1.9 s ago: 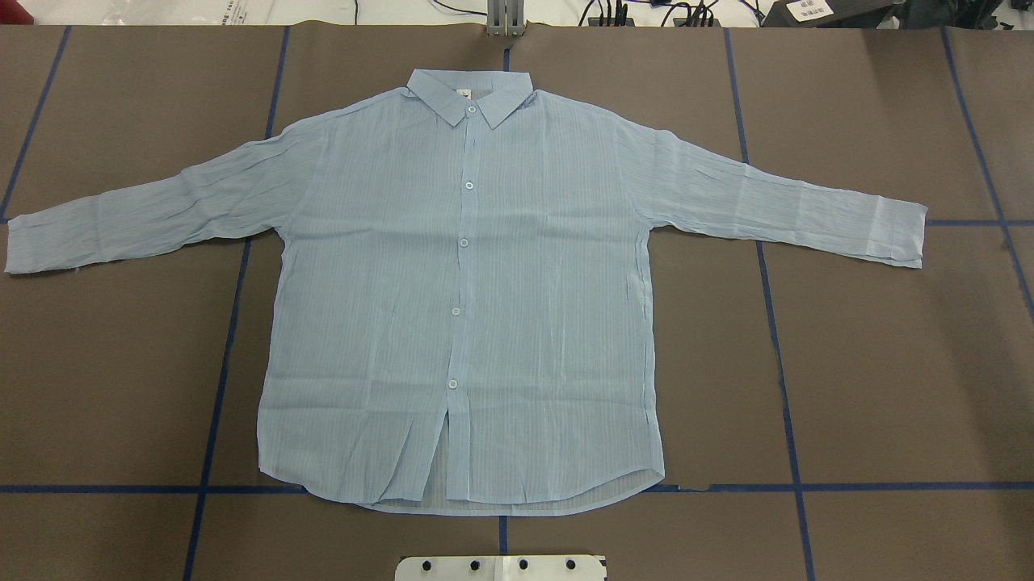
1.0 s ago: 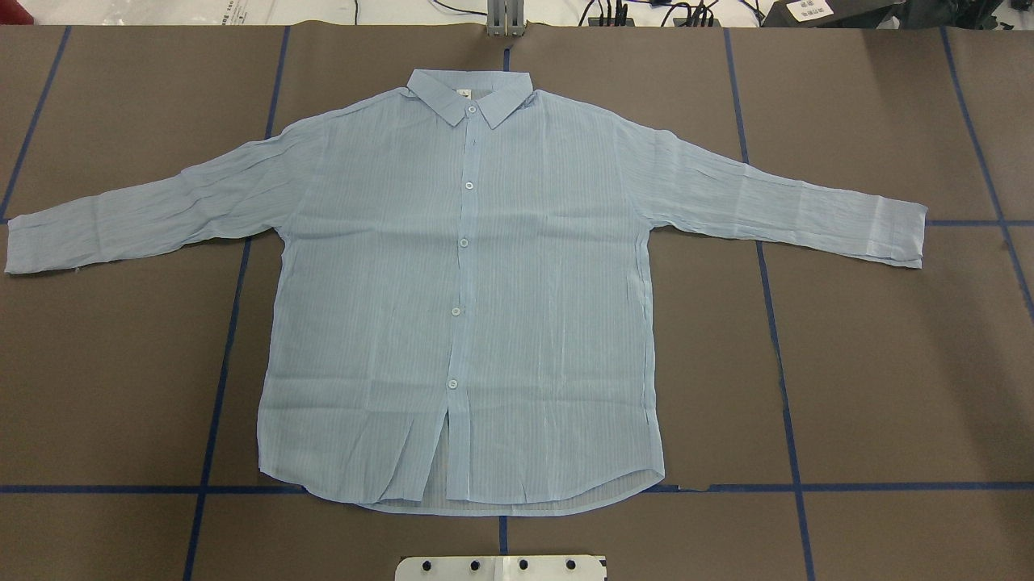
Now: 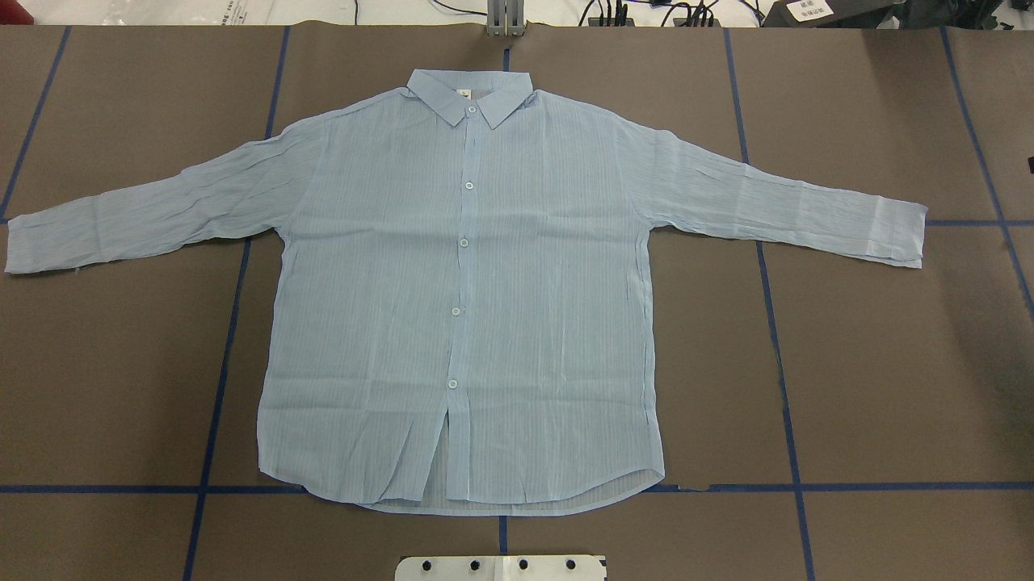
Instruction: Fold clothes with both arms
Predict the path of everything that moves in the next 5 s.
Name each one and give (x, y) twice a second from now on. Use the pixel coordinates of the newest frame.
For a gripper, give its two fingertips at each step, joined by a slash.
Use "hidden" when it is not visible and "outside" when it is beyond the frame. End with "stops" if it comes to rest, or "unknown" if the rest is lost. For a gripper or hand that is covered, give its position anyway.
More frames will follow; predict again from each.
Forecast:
light blue button-up shirt: (462, 287) (462, 287) (462, 287) (462, 287) (462, 287) (457, 287) (452, 287) (446, 288) (436, 290) (428, 291) (423, 292)
robot's right gripper: (1032, 166)/outside (925, 193)/(973, 186) (895, 206)/(942, 198) (895, 213)/(935, 206) (901, 213)/(923, 209) (901, 200)/(902, 200) (854, 159)/(855, 159) (700, 144)/(700, 145) (551, 132)/(552, 132) (446, 152)/(447, 152) (386, 179)/(388, 179)

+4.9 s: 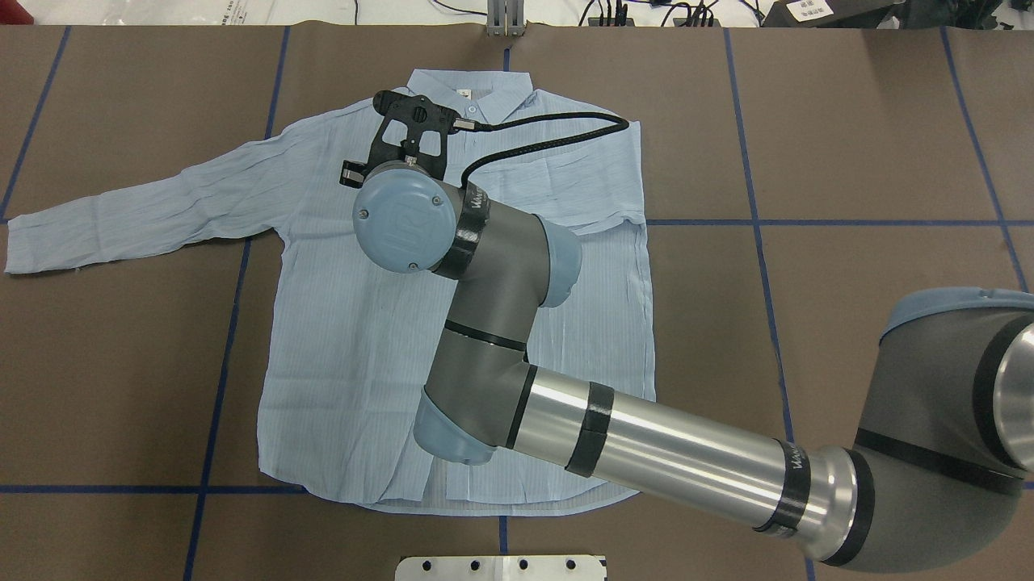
robot's left gripper: outside outside outside outside outside outside outside/(31, 253) (5, 256)/(46, 262) stops
robot's right gripper: (394, 176)/(395, 177) (355, 175)/(390, 185) (387, 148)/(451, 169) (542, 117)/(606, 131) (726, 131)/(789, 131) (849, 154)/(908, 148) (868, 158)/(927, 152) stops

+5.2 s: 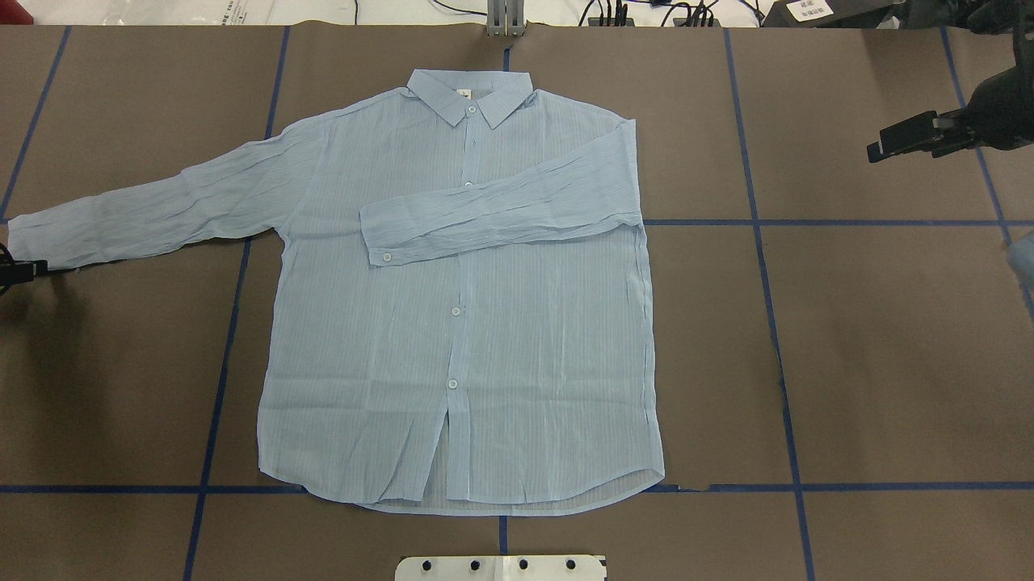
light blue button-up shirt: (422, 292) (422, 292) (422, 292) (427, 292) (436, 293) (448, 295) (459, 299) stops
robot's left gripper: (9, 261)/(46, 268) (14, 263)/(45, 269) (27, 264)/(39, 266) (55, 258)/(58, 259) (113, 217)/(116, 218) (233, 166)/(236, 167) (406, 174)/(409, 174) (493, 223)/(496, 223) (528, 254)/(549, 254) (501, 258)/(557, 262) (432, 271)/(488, 285)
robot's right gripper: (870, 155)/(929, 150) (869, 155)/(928, 150) (869, 154)/(927, 149) (868, 153)/(927, 148) (868, 153)/(927, 148) (869, 153)/(927, 148) (868, 152)/(927, 147) (868, 153)/(927, 148) (868, 153)/(927, 149) (834, 155)/(892, 158) (717, 224)/(775, 233)

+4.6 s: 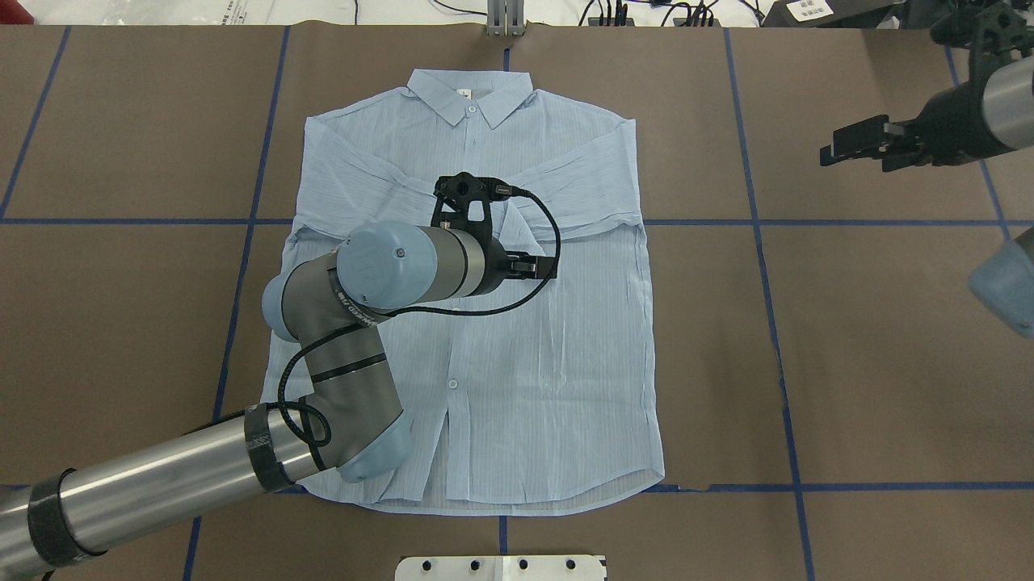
robot's left gripper: (489, 259)/(545, 265) (412, 277)/(468, 291) (303, 328)/(361, 336) (249, 394)/(309, 398) (241, 421)/(295, 425) (251, 465)/(291, 469) (255, 476)/(293, 479) (249, 461)/(287, 464) (252, 461)/(283, 463) (266, 462)/(273, 462) (273, 461)/(274, 461)
robot's right gripper: (814, 162)/(871, 168) (698, 245)/(756, 255) (645, 349)/(709, 359) (637, 371)/(702, 380) (637, 372)/(702, 381) (636, 373)/(701, 382) (634, 374)/(699, 383) (631, 374)/(696, 383) (633, 374)/(697, 383) (635, 376)/(700, 385) (636, 402)/(695, 412)

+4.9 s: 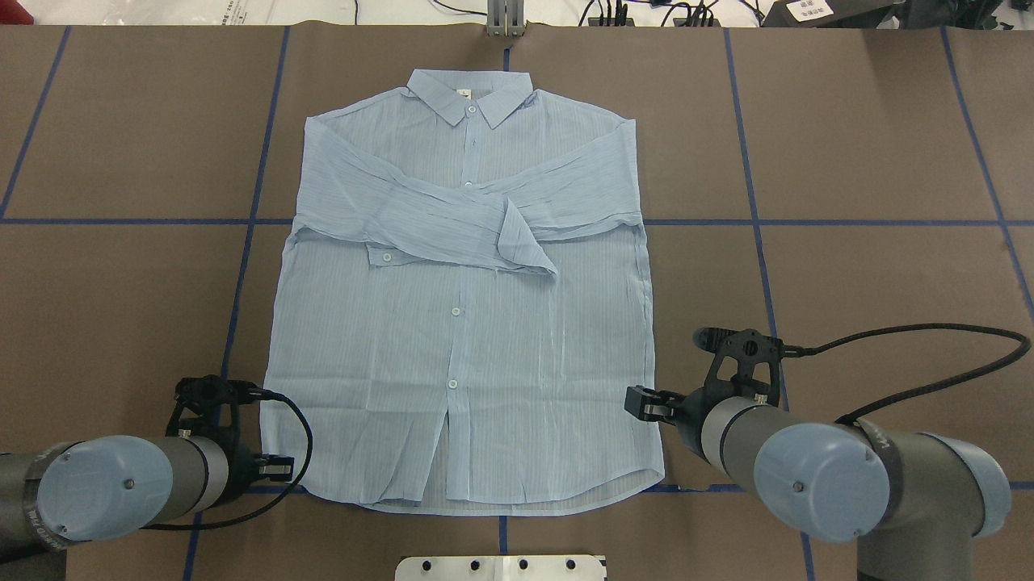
light blue button-up shirt: (465, 302) (465, 302) (465, 302) (466, 302) (466, 302) (467, 306) (472, 341) (477, 341) (478, 288) (476, 257) (477, 254)
robot's left gripper: (273, 461)/(273, 461) (274, 461)/(274, 461) (274, 460)/(274, 460) (273, 459)/(274, 460) (273, 459)/(273, 459) (279, 457)/(279, 457) (240, 480)/(240, 480) (253, 400)/(253, 400) (268, 263)/(269, 263) (273, 183)/(274, 183) (305, 166)/(305, 166)
robot's right gripper: (636, 392)/(698, 401) (640, 441)/(681, 448) (642, 462)/(676, 467) (644, 470)/(670, 473) (653, 471)/(654, 471) (660, 454)/(660, 455) (708, 497)/(708, 497) (699, 449)/(699, 449) (667, 306)/(667, 306) (655, 203)/(655, 203) (650, 181)/(650, 181)

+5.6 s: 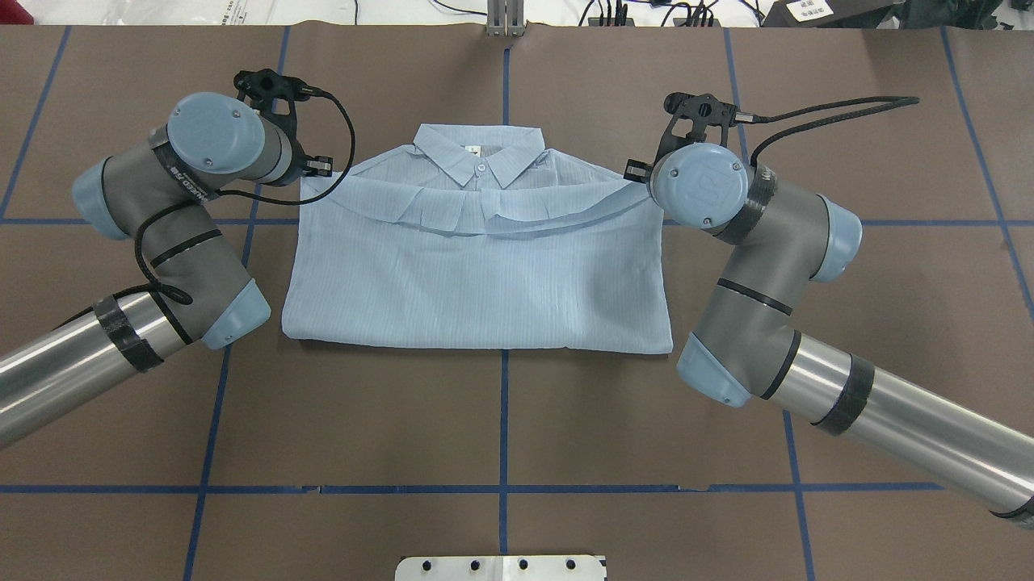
light blue button-up shirt: (478, 250) (478, 250) (478, 250) (478, 250) (478, 250) (478, 250) (478, 250) (460, 251) (416, 253) (398, 228) (381, 209)
robot's left gripper: (304, 170)/(304, 170) (295, 163)/(318, 167) (248, 200)/(305, 211) (270, 288)/(327, 294) (271, 309)/(327, 314) (284, 322)/(327, 327) (300, 324)/(315, 326) (267, 313)/(267, 313) (209, 216)/(209, 216) (251, 108)/(251, 108) (225, 66)/(238, 70)
robot's right gripper: (663, 178)/(663, 178) (650, 173)/(671, 178) (622, 180)/(679, 191) (620, 181)/(680, 192) (620, 181)/(679, 192) (620, 181)/(679, 193) (619, 184)/(678, 195) (615, 183)/(675, 195) (601, 191)/(661, 203) (576, 203)/(637, 217) (553, 204)/(613, 219)

